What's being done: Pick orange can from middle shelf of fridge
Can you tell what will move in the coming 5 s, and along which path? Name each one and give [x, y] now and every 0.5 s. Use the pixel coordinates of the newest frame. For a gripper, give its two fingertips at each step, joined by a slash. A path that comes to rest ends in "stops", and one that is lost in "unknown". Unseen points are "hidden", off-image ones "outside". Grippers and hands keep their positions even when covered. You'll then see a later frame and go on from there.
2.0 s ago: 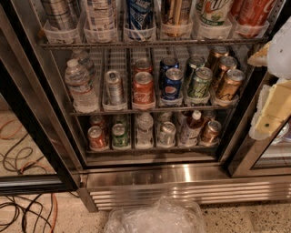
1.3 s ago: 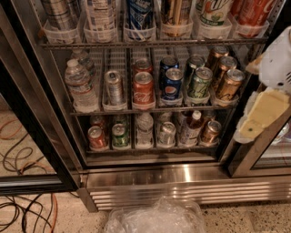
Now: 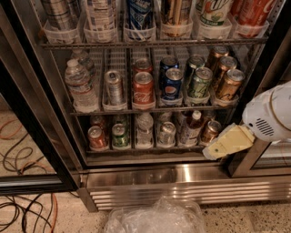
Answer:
robot gripper: [206, 154]/[220, 138] [202, 149]/[217, 139] [199, 142]/[219, 135] [197, 134]/[225, 128] [195, 126]/[230, 121] [195, 118]/[235, 113] [195, 113]/[237, 109] [203, 106]/[239, 105] [205, 102]/[242, 101] [205, 100]/[240, 98] [206, 98]/[239, 97]

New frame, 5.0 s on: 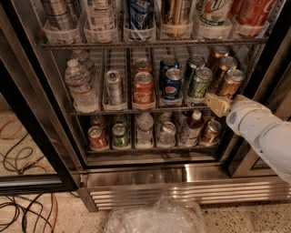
robot gripper: [206, 98]/[239, 97] [209, 94]/[241, 93] [210, 92]/[241, 92] [212, 90]/[242, 91] [214, 89]/[242, 90] [214, 89]/[242, 90] [214, 88]/[241, 89] [214, 87]/[241, 88] stops

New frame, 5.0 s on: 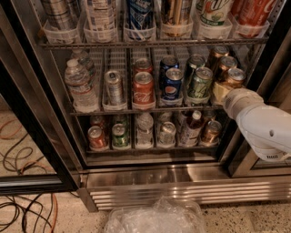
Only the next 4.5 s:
orange can: [231, 85] [231, 83] [231, 82] [230, 82] [230, 81] [229, 78] [228, 76] [232, 81] [229, 87] [227, 89]
orange can: [224, 73] [224, 73] [224, 73] [224, 73] [224, 73] [225, 77] [226, 81] [228, 85] stops
orange can: [216, 61] [216, 61] [216, 61] [216, 61] [216, 61] [218, 63] [219, 65] [221, 70] stops
robot gripper: [215, 86]/[242, 88] [215, 85]/[243, 86] [215, 83]/[243, 85] [215, 83]/[243, 85] [215, 83]/[243, 85] [213, 81]/[242, 82] [211, 80]/[242, 79] [215, 84]/[247, 83] [212, 91]/[244, 89] [210, 92]/[242, 90]

